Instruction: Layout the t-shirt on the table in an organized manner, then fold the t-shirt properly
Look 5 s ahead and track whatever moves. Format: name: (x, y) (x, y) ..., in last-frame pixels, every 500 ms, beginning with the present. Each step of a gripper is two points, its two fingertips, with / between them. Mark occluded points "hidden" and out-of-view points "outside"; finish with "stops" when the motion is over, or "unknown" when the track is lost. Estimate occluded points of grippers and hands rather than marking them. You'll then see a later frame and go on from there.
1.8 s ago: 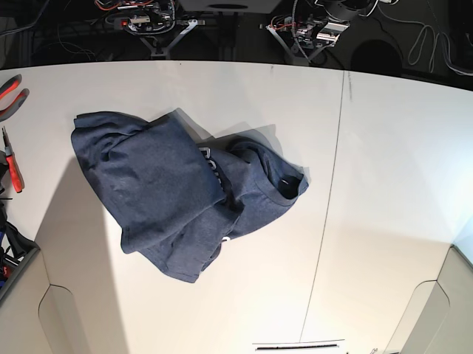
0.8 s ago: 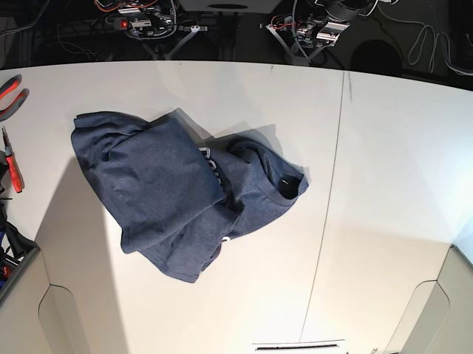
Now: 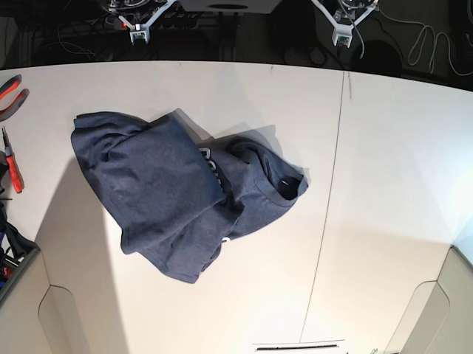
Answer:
navy blue t-shirt: (180, 188) (180, 188) (180, 188) (180, 188) (180, 188) (180, 188) (179, 204) (177, 223) (176, 239) (230, 234) (252, 232)
robot's left gripper: (326, 11)/(325, 11) outside (330, 15)/(329, 15) (322, 89)/(321, 89) (318, 146)/(304, 140) (313, 147)/(298, 141) (312, 147)/(297, 141) (312, 147)/(297, 140) (395, 151)/(381, 150) (441, 148)/(429, 150) (435, 149)/(423, 151)
robot's right gripper: (154, 16)/(153, 16) outside (163, 7)/(163, 7) (117, 84)/(116, 84) (89, 201)/(88, 201) (106, 232)/(84, 228) (119, 216)/(118, 216) (94, 290)/(93, 290) outside outside outside

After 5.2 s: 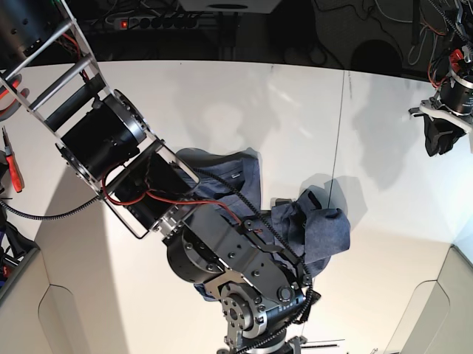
navy blue t-shirt: (253, 233) (253, 233) (253, 233) (253, 233) (253, 233) (253, 233) (253, 233) (252, 233) (252, 233) (252, 231) (253, 220)
robot's left gripper: (435, 149)/(423, 151) (432, 149)/(420, 151) (428, 149)/(416, 150) (427, 147)/(415, 149) (425, 146)/(412, 147) (425, 153)/(414, 154) (425, 154)/(414, 155) (425, 154)/(414, 155) (426, 158)/(414, 160) (427, 158)/(415, 160) (427, 163)/(416, 165)
robot's right gripper: outside (177, 316)/(164, 322) (188, 271)/(171, 277) (183, 262)/(167, 268) (180, 291)/(180, 291) (200, 280)/(187, 285) (189, 272)/(176, 275) (184, 263)/(179, 265) (185, 266)/(185, 267) (205, 226)/(205, 226) (212, 193)/(211, 193)

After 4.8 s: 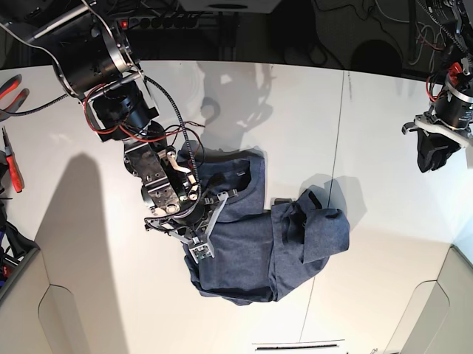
navy blue t-shirt: (252, 230) (254, 206) (253, 197) (253, 198) (253, 198) (253, 198) (253, 198) (253, 198) (215, 235) (200, 249) (200, 249)
robot's right gripper: (208, 206)/(208, 206) (215, 179)/(215, 179) (220, 186)/(199, 194) (207, 236)/(182, 243) (167, 229)/(144, 231) (186, 214)/(164, 218) (186, 216)/(164, 219) (177, 218)/(176, 218) (165, 348)/(164, 348) outside (195, 274)/(175, 281)

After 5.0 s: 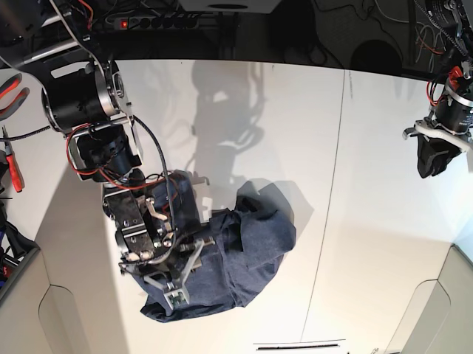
navy blue t-shirt: (200, 249) (208, 235) (218, 208) (224, 191) (224, 191) (224, 191) (224, 191) (209, 230) (204, 273) (228, 279) (241, 276)
robot's left gripper: (428, 171)/(416, 173) (429, 176)/(417, 178) (429, 176)/(417, 178) (429, 176)/(417, 178) (429, 176)/(417, 178) (429, 176)/(417, 178) (430, 177)/(418, 179) (430, 177)/(418, 179) (430, 176)/(418, 178) (430, 177)/(418, 179) (430, 182)/(418, 184)
robot's right gripper: (195, 274)/(175, 281) (201, 201)/(201, 201) (224, 196)/(218, 198) (164, 274)/(143, 277) (137, 244)/(115, 246) (152, 248)/(131, 250) (144, 251)/(143, 251) (154, 271)/(154, 271) outside (196, 333)/(195, 333) (261, 338)/(260, 339)

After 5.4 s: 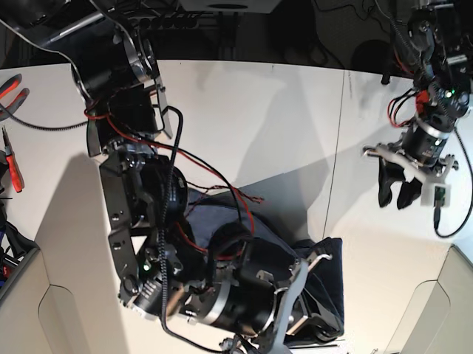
navy blue t-shirt: (255, 269) (253, 270) (250, 268) (250, 267) (251, 266) (257, 269) (274, 278) (291, 287) (289, 283) (286, 278) (287, 257)
robot's left gripper: (395, 202)/(374, 200) (355, 215)/(335, 212) (270, 215)/(250, 207) (236, 216)/(217, 211) (243, 214)/(224, 209) (245, 216)/(226, 212) (257, 229)/(256, 229) (361, 299)/(360, 298) outside (425, 335)/(424, 335) (403, 201)/(402, 201)
robot's right gripper: (333, 335)/(332, 336) outside outside outside outside outside outside outside outside outside (161, 213)/(160, 213)

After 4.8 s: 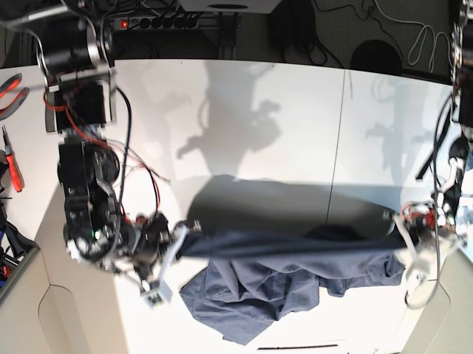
navy blue t-shirt: (285, 275) (294, 241) (299, 237) (299, 237) (299, 237) (299, 237) (294, 234) (275, 217) (249, 197) (245, 193) (244, 192)
robot's left gripper: (408, 239)/(407, 239) (414, 168)/(414, 168) (431, 173)/(415, 162) (437, 193)/(421, 182) (418, 229)/(417, 229) (426, 196)/(426, 195) (406, 203)/(405, 202) (407, 197)/(406, 197) (388, 178)/(388, 178) (387, 181)/(386, 181) (360, 186)/(359, 186)
robot's right gripper: (167, 261)/(166, 262) (150, 166)/(149, 166) (186, 181)/(173, 187) (247, 199)/(233, 205) (247, 216)/(247, 217) (245, 174)/(245, 174) (205, 163)/(205, 163) (151, 126)/(151, 126) (113, 93)/(112, 93) (100, 176)/(100, 176) (125, 215)/(124, 215)

